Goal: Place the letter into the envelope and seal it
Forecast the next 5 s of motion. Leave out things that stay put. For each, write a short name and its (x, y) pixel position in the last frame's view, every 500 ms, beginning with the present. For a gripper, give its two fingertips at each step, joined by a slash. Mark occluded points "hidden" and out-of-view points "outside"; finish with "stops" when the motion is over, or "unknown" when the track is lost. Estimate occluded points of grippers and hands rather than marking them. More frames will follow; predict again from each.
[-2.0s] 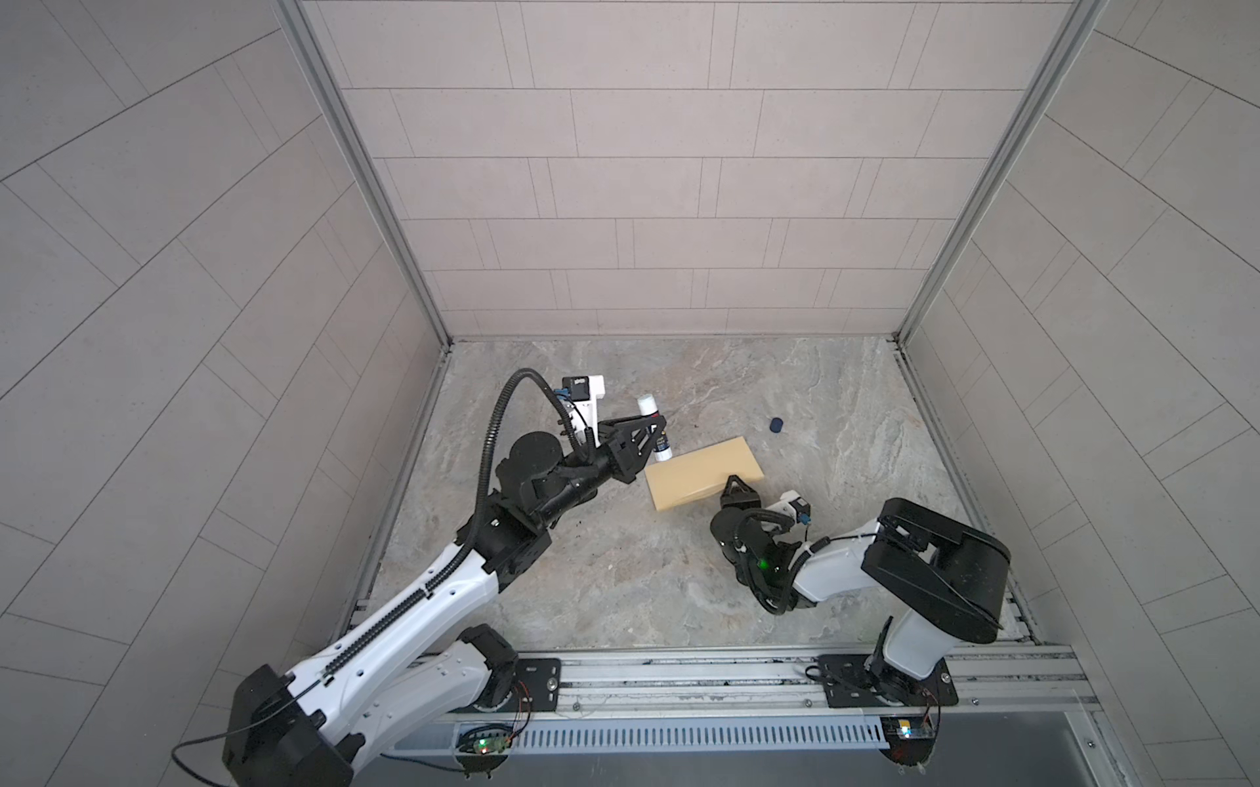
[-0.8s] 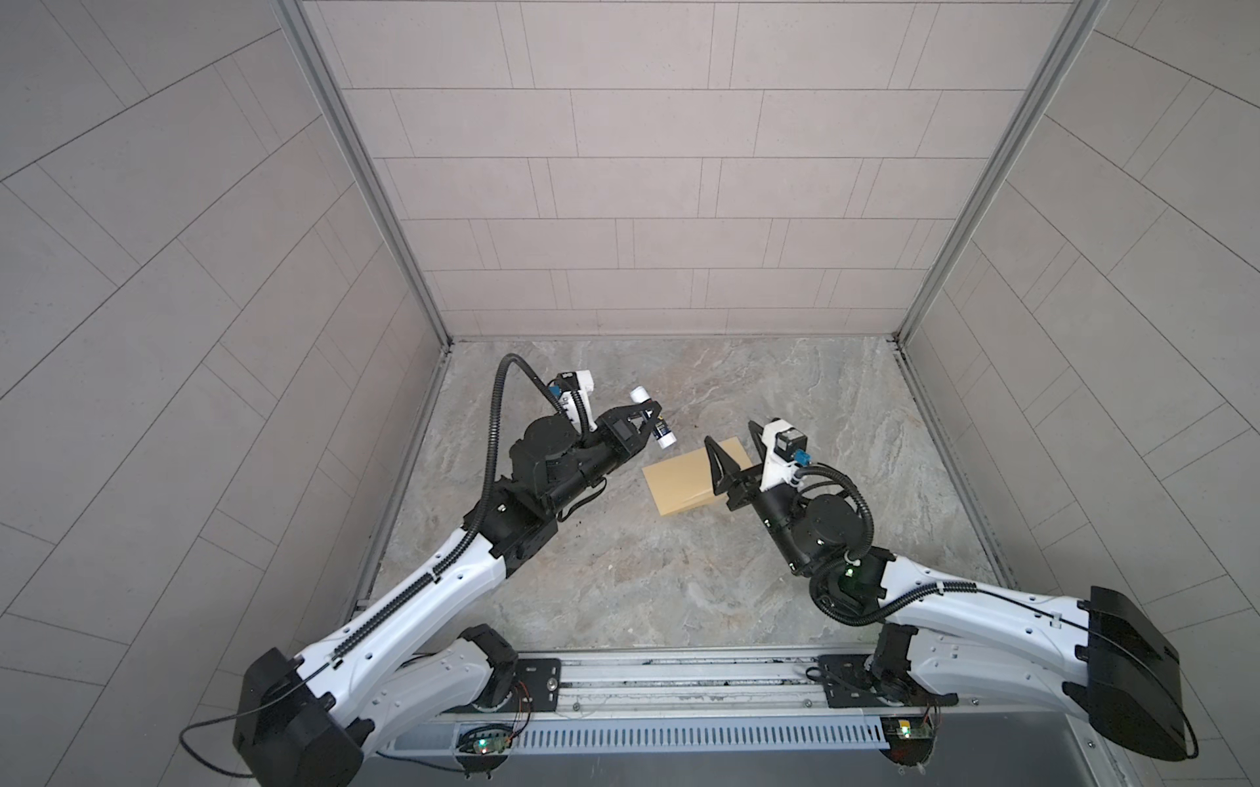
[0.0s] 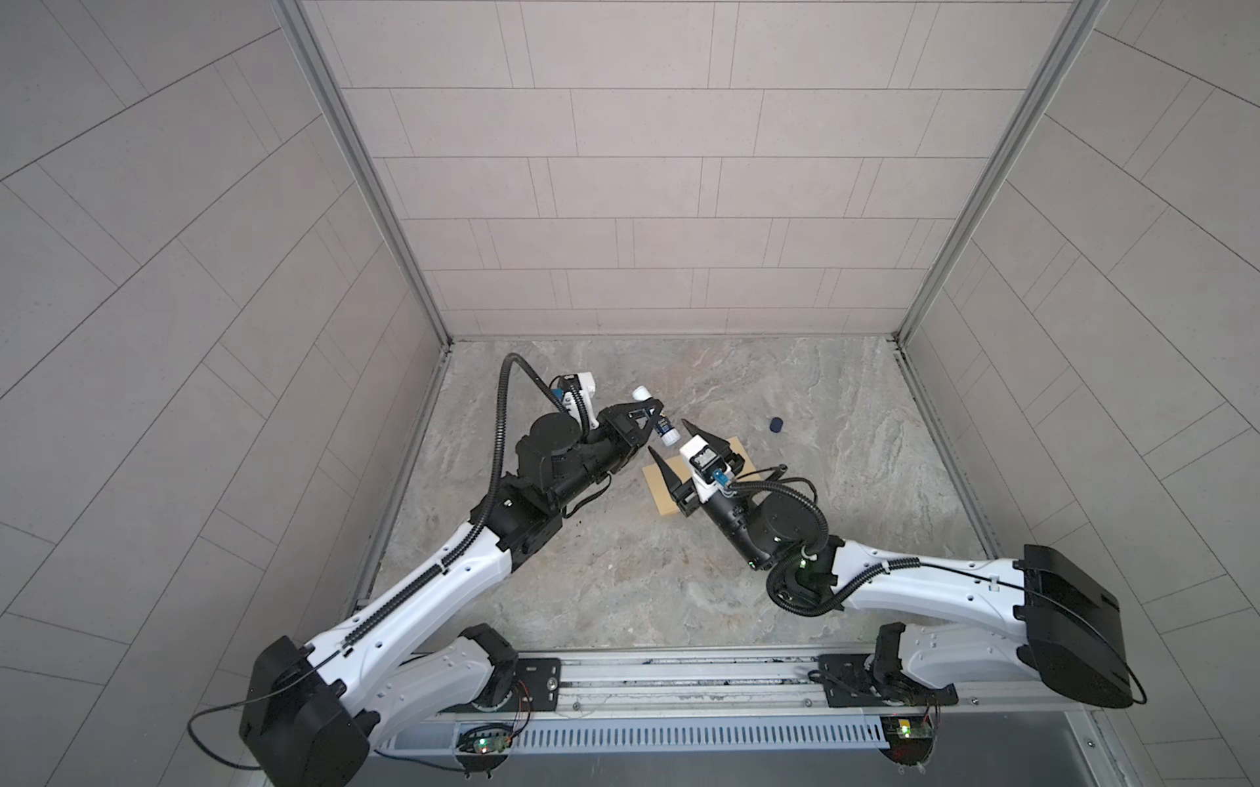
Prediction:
blue and white glue stick: (656, 415) (658, 415) (658, 413) (659, 413) (659, 411) (693, 396) (727, 396) (727, 421) (712, 445) (709, 454) (703, 460)
left gripper: (664, 407)/(654, 401) (664, 407)/(654, 401) (666, 405)/(656, 399) (667, 403)/(656, 397) (666, 403)/(656, 397) (668, 409)/(658, 405) (662, 430)/(654, 424) (664, 456)/(656, 450) (667, 479)/(661, 474) (673, 496)/(667, 490) (671, 502)/(665, 496)
right gripper: (648, 447)/(683, 419) (652, 431)/(676, 416) (654, 426)/(671, 413) (655, 422)/(669, 413) (654, 419)/(668, 411) (690, 407)/(701, 399) (724, 403)/(735, 394) (721, 432)/(733, 425) (706, 452)/(718, 448) (703, 460)/(715, 456) (697, 464)/(709, 460)

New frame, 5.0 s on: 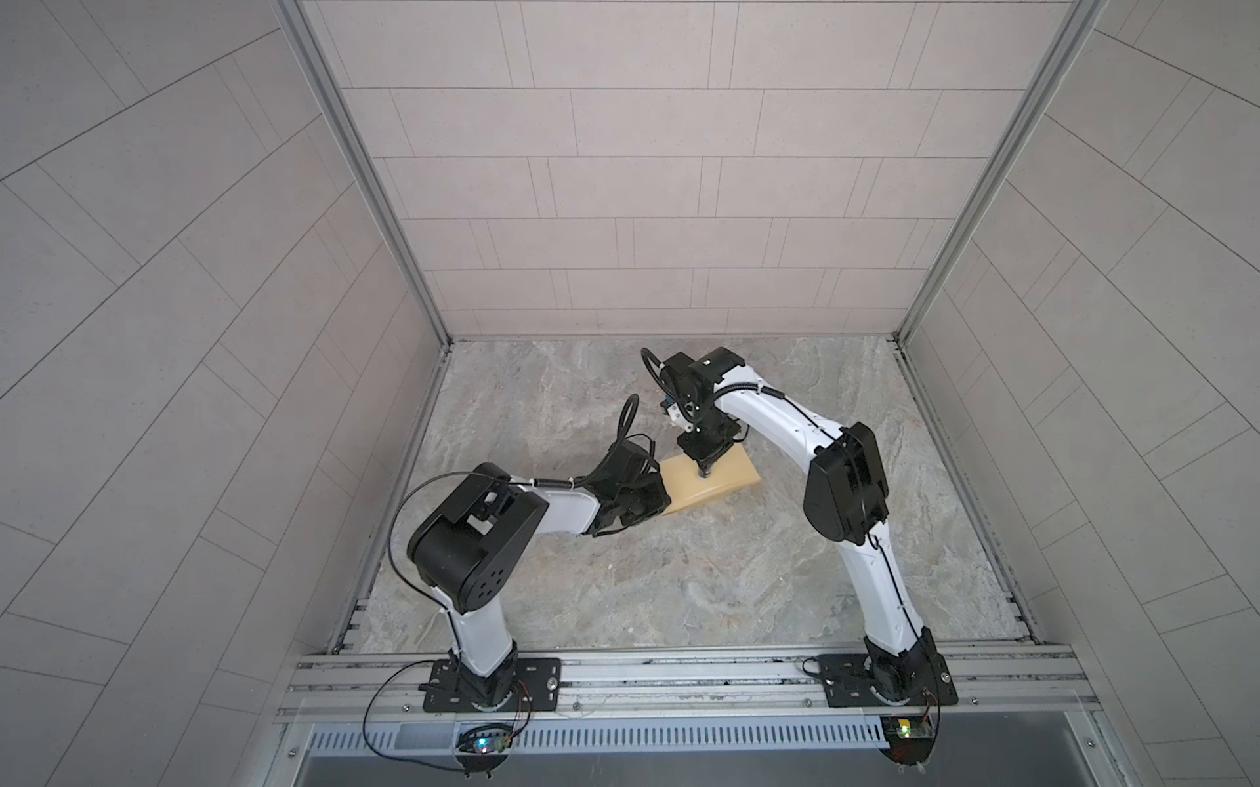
blue and white glue stick: (703, 460) (697, 462) (705, 461) (714, 459) (720, 456) (719, 450) (701, 444) (693, 459) (703, 455) (713, 450) (716, 438)
right gripper: (697, 464)/(709, 460) (691, 466)/(703, 462) (699, 465)/(711, 461) (708, 463)/(719, 459) (714, 460)/(726, 456) (713, 454)/(725, 450) (695, 448)/(707, 444) (687, 463)/(699, 459) (697, 459)/(709, 455) (707, 454)/(719, 450) (711, 442)/(722, 437)

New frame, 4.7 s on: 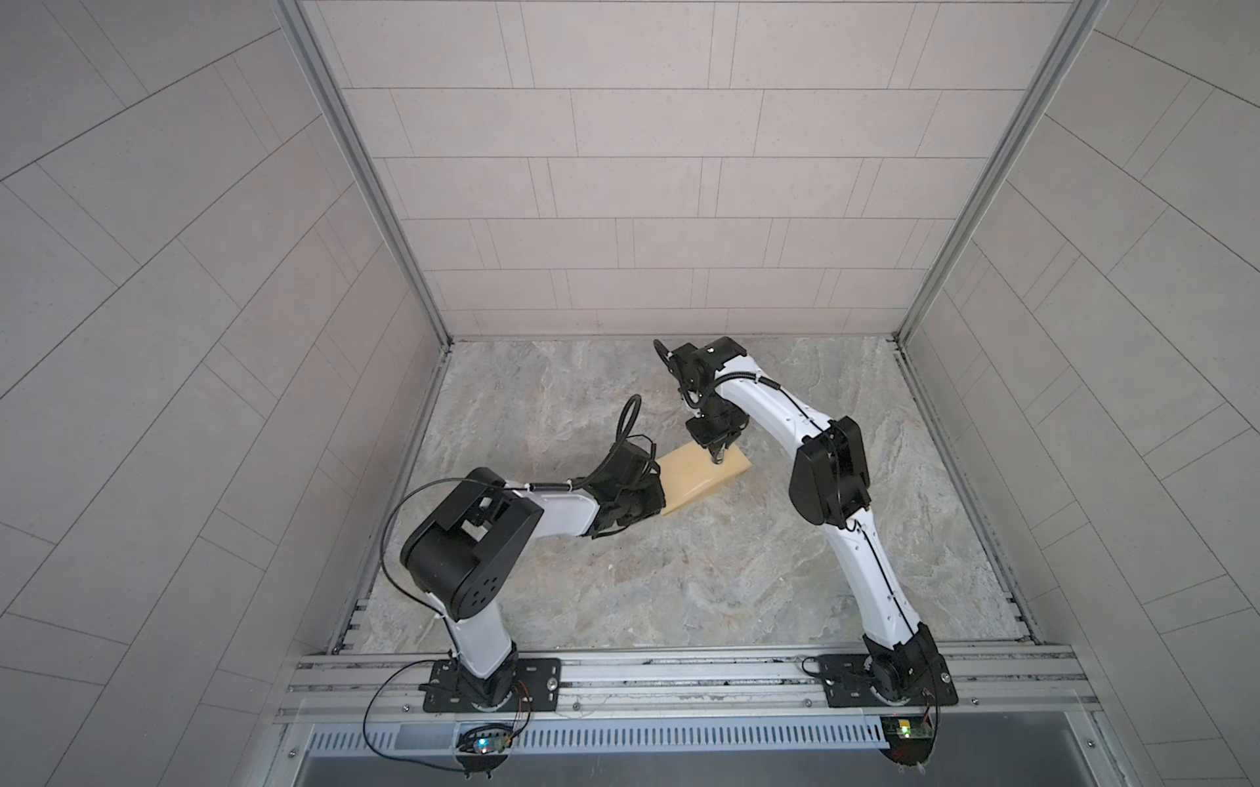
blue and white glue stick: (717, 449) (715, 431) (714, 413) (709, 398) (693, 393) (677, 389) (668, 388) (665, 388) (650, 404) (639, 417) (635, 423)
left gripper: (665, 504)/(661, 498) (666, 471)/(657, 468) (667, 439)/(652, 437) (668, 410)/(649, 411) (672, 396)/(653, 400) (676, 383)/(657, 390) (676, 381)/(658, 388) (669, 392)/(658, 384) (661, 401)/(649, 395) (653, 411)/(641, 405) (649, 417)/(637, 413)
right gripper: (711, 453)/(722, 449) (711, 436)/(722, 430) (712, 419)/(721, 411) (709, 405)/(717, 395) (693, 402)/(701, 392) (677, 400)/(684, 388) (668, 402)/(676, 392) (664, 405)/(673, 393) (694, 415)/(700, 406) (706, 433)/(709, 425) (704, 459)/(707, 451)

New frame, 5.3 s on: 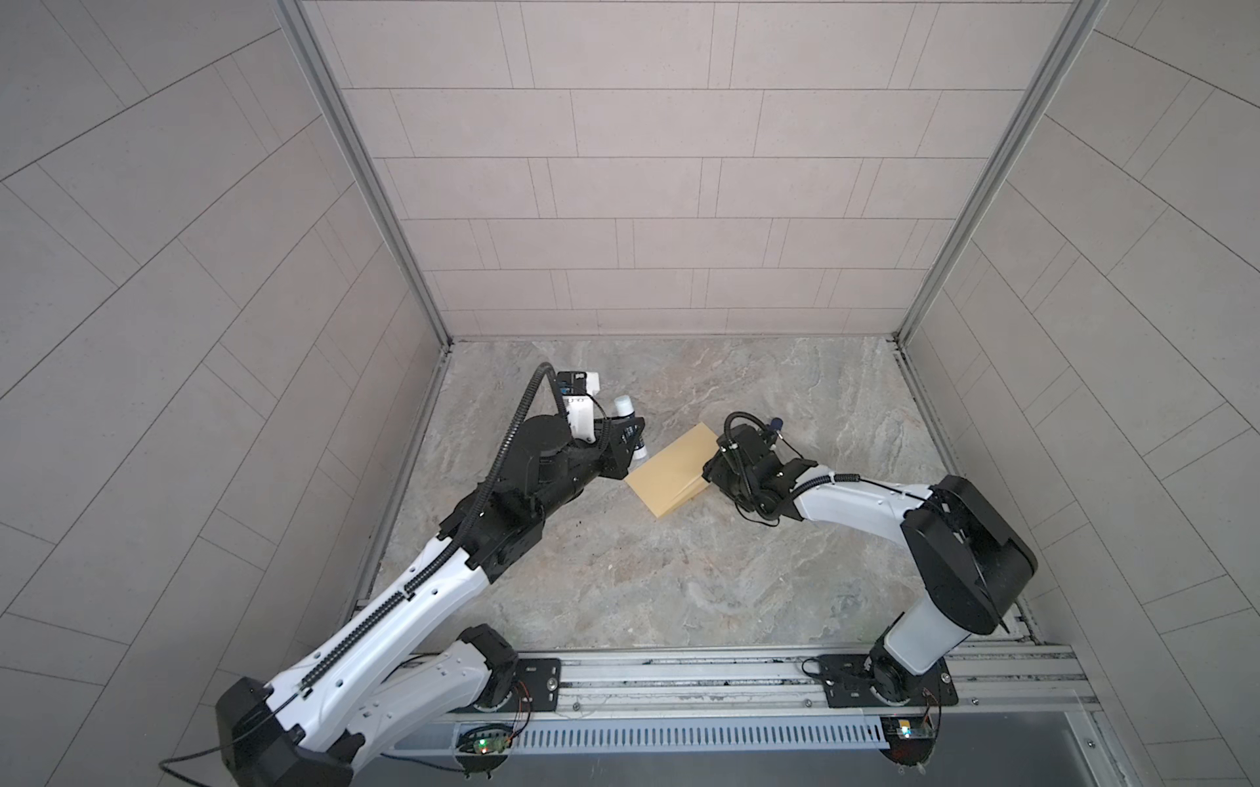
tan paper envelope: (681, 470) (682, 471) (689, 480) (705, 510) stops
blue and white glue stick: (632, 427) (630, 430) (630, 443) (643, 473) (663, 484) (672, 494) stops
left gripper: (646, 421)/(634, 417) (643, 424)/(632, 420) (643, 434)/(632, 430) (655, 461)/(643, 457) (673, 475)/(662, 471) (680, 488)/(670, 484) stops
right gripper: (703, 474)/(705, 466) (705, 475)/(707, 469) (709, 465)/(710, 459) (717, 481)/(717, 475) (738, 473)/(737, 466) (741, 481)/(741, 473) (722, 495)/(722, 487) (706, 502)/(706, 494) (704, 505)/(704, 497) (701, 508)/(701, 500) (704, 516)/(704, 508)

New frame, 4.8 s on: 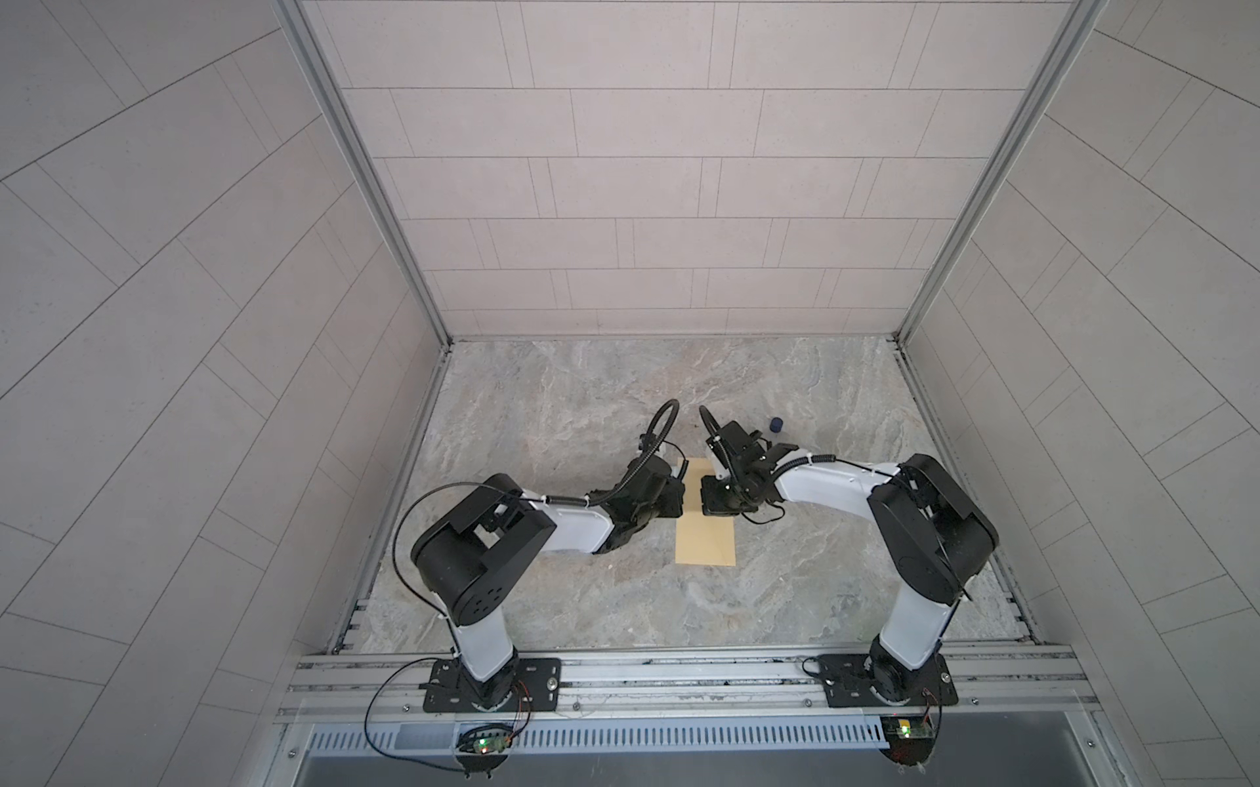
blue and white glue stick: (679, 494) (679, 494) (683, 496) (690, 500) (691, 500) (690, 502) (689, 505) (687, 514) stops
left gripper: (685, 488)/(675, 484) (685, 488)/(675, 484) (691, 490)/(681, 486) (696, 496)/(686, 492) (697, 496)/(687, 492) (696, 497)/(686, 493) (695, 499)/(685, 496) (693, 508)/(683, 504) (692, 516)/(682, 512) stops
right gripper: (703, 514)/(703, 506) (707, 519)/(707, 512) (705, 517)/(705, 510) (706, 518)/(706, 510) (709, 521)/(708, 513) (713, 524)/(712, 515) (715, 529)/(714, 519) (709, 535)/(708, 526) (703, 541)/(703, 532) (701, 538)/(701, 531) (700, 527)/(700, 521)

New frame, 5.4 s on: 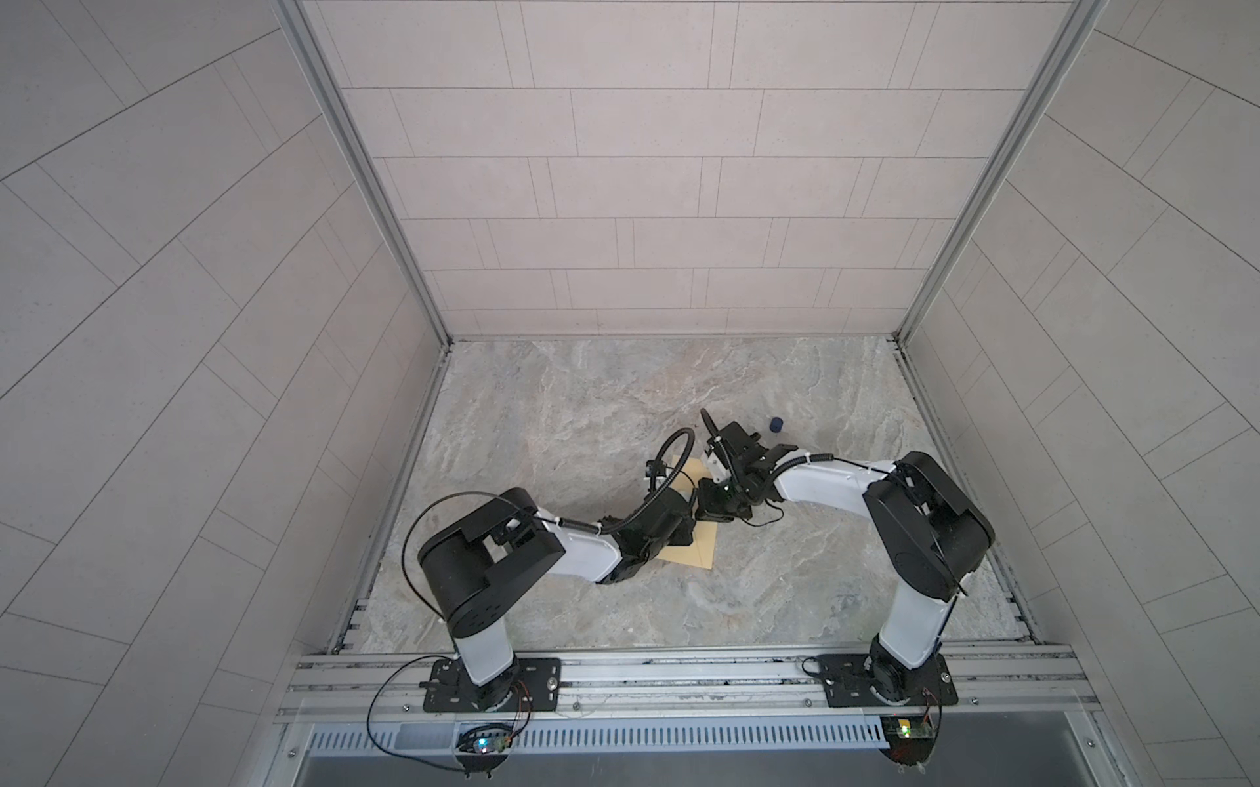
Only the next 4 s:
blue and white glue stick: (689, 521) (683, 521) (678, 503) (676, 496) (677, 495) (671, 466) (665, 438) (661, 423) (658, 411)
left gripper: (697, 519)/(687, 514) (691, 521)/(681, 515) (684, 500)/(674, 496) (682, 492)/(673, 488) (683, 491)/(673, 487) (680, 462)/(666, 458) (675, 434)/(660, 429) (671, 419)/(658, 414) (667, 407)/(656, 401)
right gripper: (695, 517)/(695, 512) (691, 514)/(693, 508) (688, 501)/(690, 495) (686, 499)/(688, 493) (685, 501)/(687, 495) (689, 466)/(692, 458) (683, 443)/(688, 433) (669, 443)/(677, 430) (658, 443)/(667, 427)

